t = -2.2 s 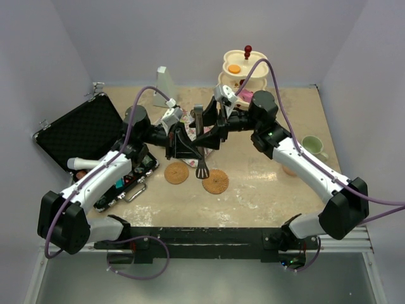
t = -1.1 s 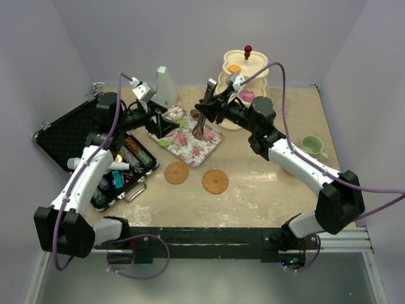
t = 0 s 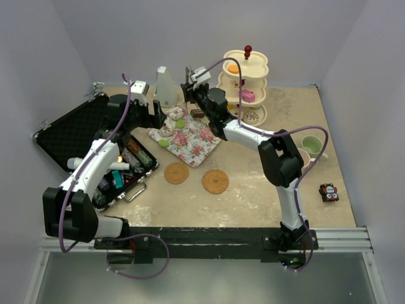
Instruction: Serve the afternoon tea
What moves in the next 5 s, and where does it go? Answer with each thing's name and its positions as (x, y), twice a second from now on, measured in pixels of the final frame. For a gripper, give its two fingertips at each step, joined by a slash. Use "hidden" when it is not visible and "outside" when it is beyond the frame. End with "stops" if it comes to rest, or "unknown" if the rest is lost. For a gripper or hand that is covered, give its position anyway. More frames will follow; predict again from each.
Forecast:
metal tongs: (192, 92) (189, 97) (187, 98) (188, 88) (199, 68) (201, 74) (206, 68) (213, 65) (214, 65) stops
chocolate cake slice: (197, 114) hidden hidden (197, 108) (203, 93) (210, 98) (214, 92) hidden hidden hidden hidden
robot's right gripper: (182, 84)/(191, 80) (178, 93)/(187, 87) (181, 91)/(184, 89) (182, 84)/(183, 84) (194, 55)/(197, 54) (196, 71)/(198, 70) (202, 56)/(204, 55) (206, 59)/(208, 58) (209, 58)/(211, 57) (214, 55)/(216, 54) (214, 56)/(218, 54)

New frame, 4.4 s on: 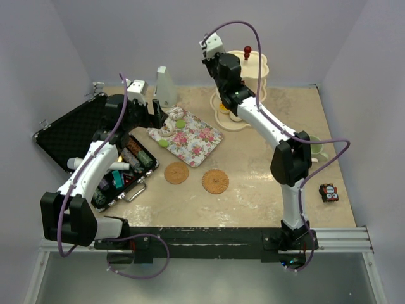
metal tongs: (216, 64) (216, 63) (216, 63) (212, 65) (188, 81) (171, 101) (165, 110) (162, 110) (162, 111) (169, 103) (196, 103)
robot's left gripper: (148, 111)/(167, 115) (148, 111)/(167, 115) (148, 111)/(167, 115) (148, 111)/(167, 115) (127, 107)/(150, 107) stops
robot's right gripper: (213, 55)/(215, 54) (215, 55)/(218, 54) (210, 59)/(219, 54) (205, 54)/(215, 48) (180, 74)/(189, 68) (161, 98)/(172, 92) (157, 100)/(169, 94) (152, 105)/(164, 98) (152, 107)/(160, 103) (164, 95)/(173, 90) (196, 95)/(204, 90)

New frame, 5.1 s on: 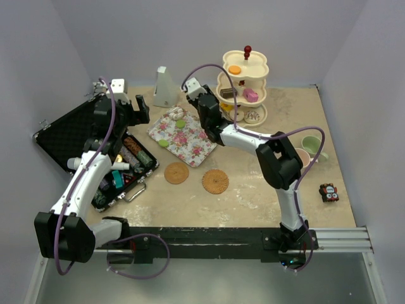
metal tongs: (204, 103) (206, 102) (207, 101) (206, 100) (199, 98) (183, 93) (173, 92) (171, 95) (170, 97) (173, 93) (187, 90)
robot's right gripper: (201, 95)/(208, 91) (206, 93)/(213, 88) (205, 92)/(215, 86) (204, 92)/(214, 86) (191, 91)/(202, 85) (177, 81)/(190, 75) (165, 91)/(177, 85) (163, 88)/(174, 82) (163, 92)/(172, 87) (168, 91)/(176, 88) (183, 82)/(190, 79)

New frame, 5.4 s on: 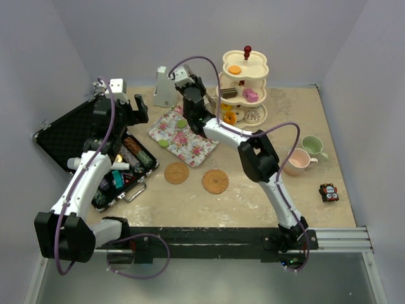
metal tongs: (201, 87) (202, 90) (201, 86) (203, 86) (204, 85) (202, 86) (198, 87) (186, 94) (176, 100) (176, 102) (178, 98)
robot's right gripper: (192, 79)/(199, 77) (195, 83)/(201, 80) (196, 77)/(202, 75) (199, 77)/(205, 75) (198, 77)/(207, 73) (197, 80)/(206, 77) (187, 80)/(196, 77) (174, 75)/(184, 73) (170, 93)/(180, 90) (170, 95)/(179, 91) (168, 97)/(177, 93)

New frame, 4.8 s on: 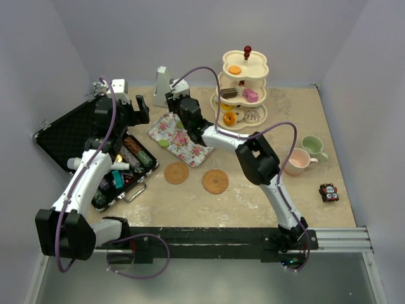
metal tongs: (175, 103) (182, 90) (189, 76) (197, 64) (218, 55) (238, 47) (254, 41) (255, 40) (249, 39) (201, 80) (160, 119)
green macaron: (182, 124) (187, 112) (192, 100) (198, 89) (218, 83) (238, 76) (252, 72) (252, 72) hidden (252, 72) (252, 72)
robot's left gripper: (125, 109)/(148, 108) (125, 109)/(148, 108) (125, 109)/(148, 108) (125, 108)/(148, 108) (125, 108)/(147, 108) (125, 108)/(147, 108) (125, 108)/(147, 108) (125, 108)/(147, 108) (125, 108)/(147, 108) (104, 111)/(127, 106) (105, 112)/(128, 107)
robot's right gripper: (169, 96)/(177, 93) (169, 96)/(177, 93) (169, 94)/(176, 92) (195, 49)/(204, 47) (245, 27)/(254, 27) (257, 23)/(266, 23) (253, 28)/(262, 28) (253, 27)/(265, 27) (260, 16)/(273, 17) (194, 69)/(205, 65) (146, 132)/(152, 124)

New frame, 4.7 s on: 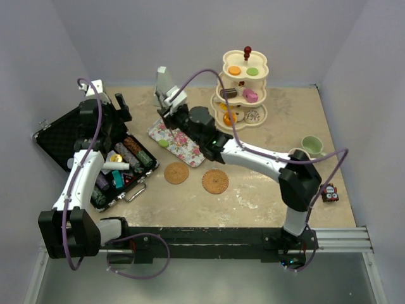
metal tongs: (166, 113) (156, 125) (149, 131) (148, 133) (149, 133) (157, 119) (207, 71) (254, 40) (258, 37) (250, 36) (253, 32)
robot's right gripper: (158, 110)/(165, 103) (143, 133)/(148, 125) (137, 130)/(142, 123) (136, 132)/(140, 125) (138, 129)/(141, 124) (141, 118)/(145, 114) (201, 44)/(208, 42) (250, 18)/(257, 17) (261, 17)/(268, 17) (249, 23)/(257, 22) (249, 24)/(260, 22)

